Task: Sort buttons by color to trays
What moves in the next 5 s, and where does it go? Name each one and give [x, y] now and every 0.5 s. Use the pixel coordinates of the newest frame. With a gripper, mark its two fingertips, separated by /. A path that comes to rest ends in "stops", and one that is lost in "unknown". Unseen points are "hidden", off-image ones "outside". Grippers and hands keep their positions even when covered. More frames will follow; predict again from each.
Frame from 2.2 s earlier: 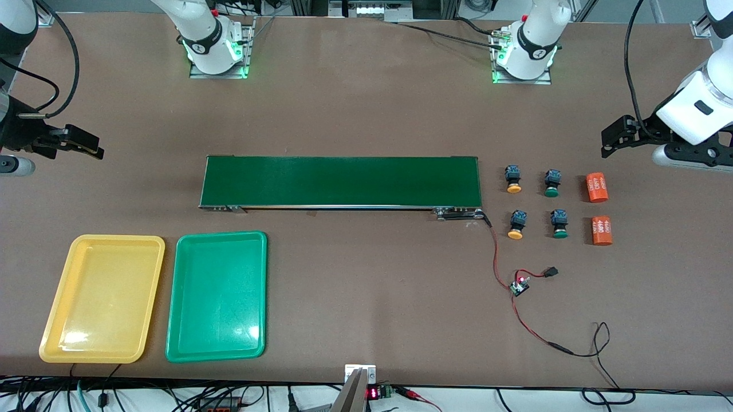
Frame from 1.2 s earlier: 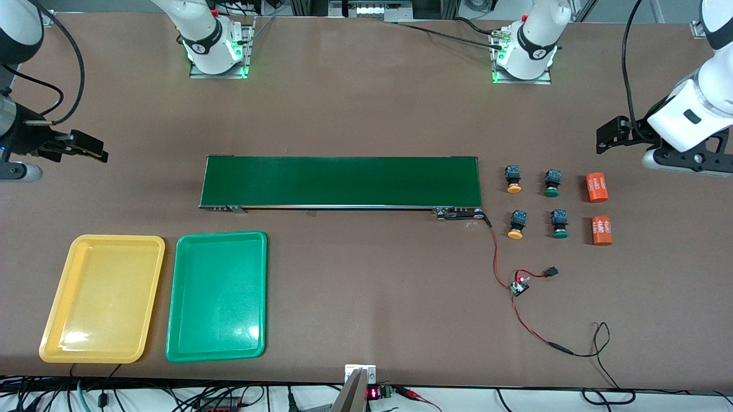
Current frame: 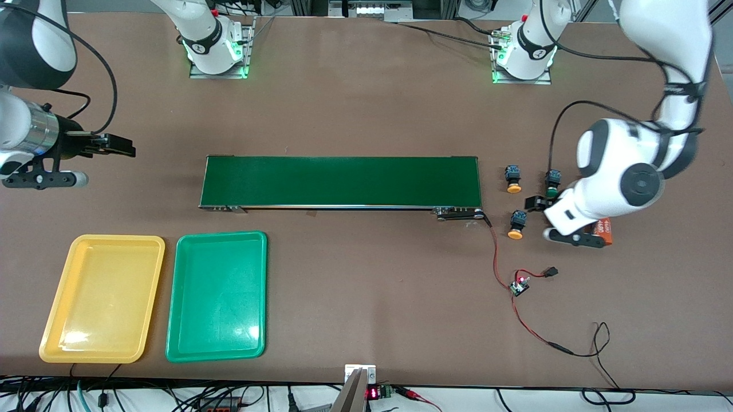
yellow push button: [517, 224] [517, 224] [517, 224] [517, 222] [519, 205] hidden hidden [440, 177] [434, 179] [427, 179] [419, 179]
robot's left gripper: [529, 208]/[562, 214] [505, 214]/[534, 220] [502, 217]/[529, 222] [510, 221]/[523, 223] [518, 201]/[532, 204] [466, 176]/[479, 179] [437, 170]/[450, 171] [438, 172]/[468, 172] [492, 180]/[527, 180] [502, 172]/[534, 172] [502, 171]/[531, 171]
robot's right gripper: [93, 154]/[132, 153] [112, 141]/[149, 140] [147, 141]/[184, 140] [200, 153]/[235, 154] [218, 163]/[252, 163] [220, 167]/[254, 167] stops

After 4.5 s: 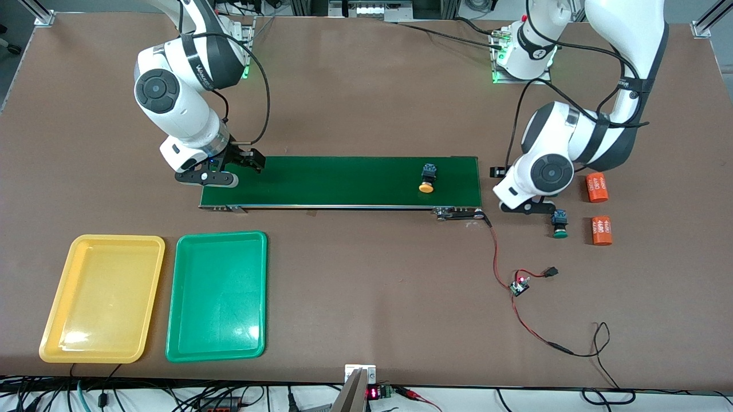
yellow push button: [427, 179] [420, 179] [413, 179] [406, 179] [398, 179] [390, 179] [383, 179] [375, 179] [368, 179] [360, 179] [353, 179]
yellow push button: hidden hidden hidden hidden hidden hidden hidden [430, 179] [422, 179] [414, 179] [407, 179]
robot's left gripper: [501, 172]/[533, 172] [502, 171]/[531, 171] [502, 175]/[525, 174] [502, 173]/[515, 173] [490, 171]/[504, 171] [437, 172]/[450, 172] [430, 179]/[459, 176] [458, 186]/[491, 182] [513, 196]/[548, 198] [534, 201]/[567, 205] [549, 213]/[579, 219]
robot's right gripper: [223, 168]/[257, 171] [223, 168]/[257, 171] [223, 168]/[257, 171] [222, 169]/[255, 171] [222, 169]/[255, 171] [224, 168]/[257, 172] [235, 171]/[268, 174] [244, 168]/[276, 174] [264, 165]/[295, 173] [274, 166]/[305, 171] [276, 166]/[307, 171]

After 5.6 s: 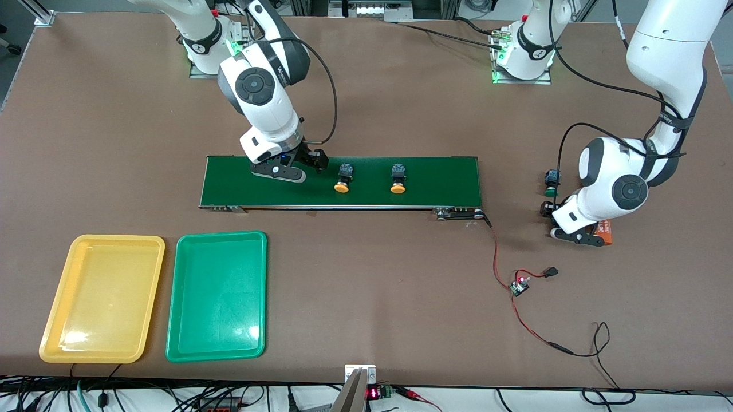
yellow push button: [344, 179] [337, 179] [330, 179] [320, 180] [289, 191] [259, 202] [180, 233] [138, 257] [127, 264] [119, 269] [119, 269]
yellow push button: [397, 179] [391, 179] [384, 179] [377, 179] [369, 179] [362, 179] [355, 179] [348, 179] [341, 179] [334, 179] [326, 179]
green push button: [559, 223] [552, 216] [502, 199] [446, 180] [439, 182] [432, 184] [424, 185] [418, 185] [410, 185] [403, 185] [395, 185]
orange cylinder: [601, 230] [601, 230] [601, 230] [601, 230] [601, 230] [601, 230] [601, 230] [601, 230] [593, 226] [580, 219] [507, 195]
robot's left gripper: [544, 214]/[564, 218] [546, 208]/[559, 210] [489, 186]/[502, 188] [441, 174]/[454, 175] [429, 175]/[456, 178] [490, 193]/[521, 189] [562, 206]/[595, 208] [585, 222]/[616, 230] [590, 231]/[609, 236] [570, 216]/[585, 223] [494, 192]/[505, 205]
robot's right gripper: [287, 166]/[318, 171] [303, 167]/[334, 170] [302, 170]/[333, 173] [305, 177]/[334, 181] [312, 183]/[324, 185] [262, 206]/[277, 207] [174, 237]/[189, 236] [133, 267]/[148, 263] [111, 273]/[128, 269] [104, 274]/[139, 266] [165, 232]/[199, 229]

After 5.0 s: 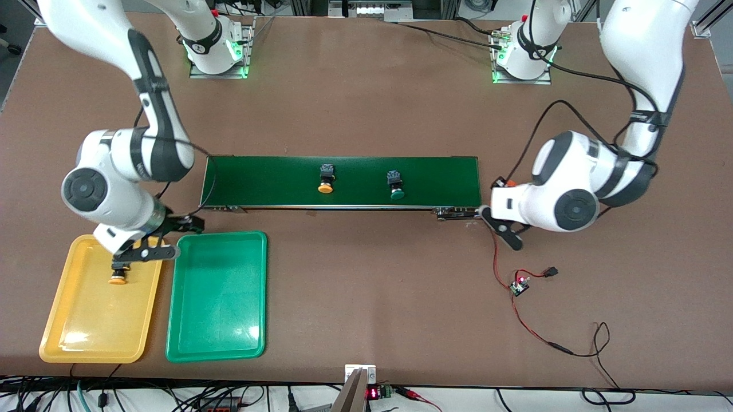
yellow push button: [326, 179] [319, 179] [311, 179] [304, 179] [297, 182] [261, 196] [194, 219] [138, 241] [132, 256] [131, 265] [134, 269]
green push button: [395, 185] [388, 185] [380, 185] [372, 185] [365, 185] [358, 185] [351, 185] [343, 185] [336, 185] [328, 185] [321, 185]
orange cylinder: [507, 195] hidden [436, 174] [430, 174] [424, 177] [417, 178] [409, 178] [402, 177] [394, 177] [387, 177] [379, 177]
orange cylinder: hidden [597, 187] [597, 187] [597, 187] hidden [597, 187] [597, 187] [596, 187] [587, 186] [557, 182] [515, 180]
robot's left gripper: [495, 192]/[506, 205] [448, 177]/[452, 193] [443, 167]/[450, 196] [521, 184]/[540, 213] [592, 184]/[619, 206] [596, 189]/[627, 198] [595, 185]/[626, 190] [585, 183]/[607, 187] [583, 181]/[598, 185] [540, 170]/[554, 180] [456, 162]/[466, 176]
robot's right gripper: [164, 232]/[198, 230] [243, 191]/[277, 190] [275, 179]/[307, 183] [292, 184]/[320, 188] [291, 190]/[304, 192] [270, 199]/[284, 200] [193, 224]/[209, 223] [131, 249]/[146, 247] [124, 268]/[139, 266] [119, 272]/[139, 269] [111, 271]/[146, 264]

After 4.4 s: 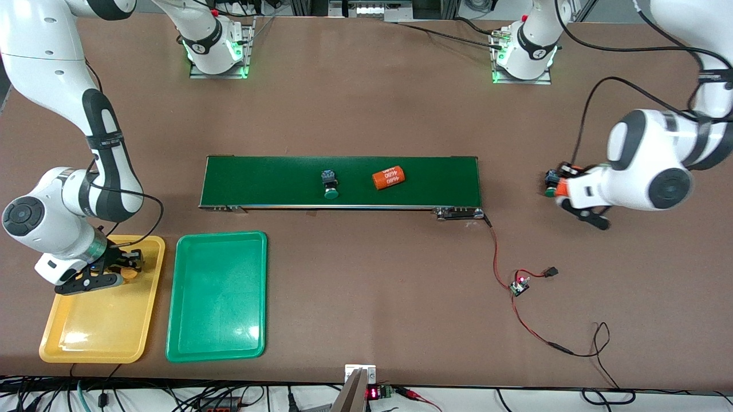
yellow push button: [131, 264] [134, 269] [137, 273] stops
green push button: [330, 185] [322, 185] [315, 185] [307, 184] [300, 184] [294, 184] [287, 183] [278, 181] [248, 197] [208, 235] [196, 257]
green push button: [552, 183] [552, 183] [552, 183] [552, 183] [552, 183] hidden hidden [552, 183] [552, 183] [549, 182] [522, 174]
orange cylinder: [388, 177] [381, 177] [374, 177] [367, 177] [359, 177] [352, 177] [344, 177] [336, 177] [329, 177] [321, 177] [314, 177]
orange cylinder: [567, 182] [524, 180] [481, 179] [439, 177] [431, 177] [424, 177] [416, 177] [409, 177] [401, 177] [393, 177] [386, 177]
robot's left gripper: [561, 174]/[576, 182] [469, 162]/[480, 176] [443, 166]/[447, 181] [445, 167]/[449, 191] [463, 166]/[471, 196] [509, 176]/[529, 205] [549, 184]/[581, 199] [550, 182]/[579, 188] [541, 173]/[569, 177] [542, 174]/[554, 176] [527, 166]/[540, 171]
robot's right gripper: [121, 272]/[138, 269] [109, 274]/[144, 267] [136, 237]/[171, 235] [180, 192]/[214, 192] [231, 174]/[263, 176] [259, 172]/[290, 172] [267, 181]/[297, 180] [266, 190]/[282, 189] [242, 205]/[257, 204] [193, 243]/[208, 242] [187, 266]/[201, 264]

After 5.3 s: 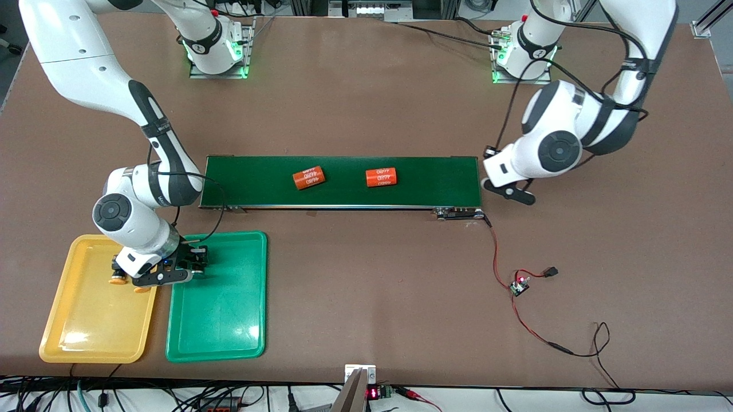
green push button: [494, 166] [457, 175] [446, 183] [438, 185] [430, 185] [423, 185] [415, 185] [407, 185] [400, 185] [392, 185] [386, 185]
orange cylinder: [309, 177] [301, 177] [293, 177] [285, 177] [278, 177] [271, 177] [263, 178] [255, 179] [248, 179] [240, 179] [234, 179]
orange cylinder: [381, 177] [373, 177] [365, 177] [358, 177] [350, 177] [342, 177] [334, 177] [326, 177] [319, 177] [311, 177] [305, 177]
robot's left gripper: [493, 160]/[506, 165] [449, 168]/[462, 172] [444, 170]/[470, 177] [494, 166]/[529, 175] [585, 119]/[630, 130] [591, 158]/[636, 168] [596, 150]/[642, 158] stops
robot's right gripper: [185, 266]/[203, 264] [165, 269]/[199, 265] [161, 222]/[196, 221] [207, 172]/[240, 173] [242, 174]/[274, 175] [253, 171]/[285, 172] [257, 172]/[289, 171] [257, 173]/[289, 173] [257, 173]/[289, 173] [278, 163]/[309, 164] [305, 150]/[336, 151]

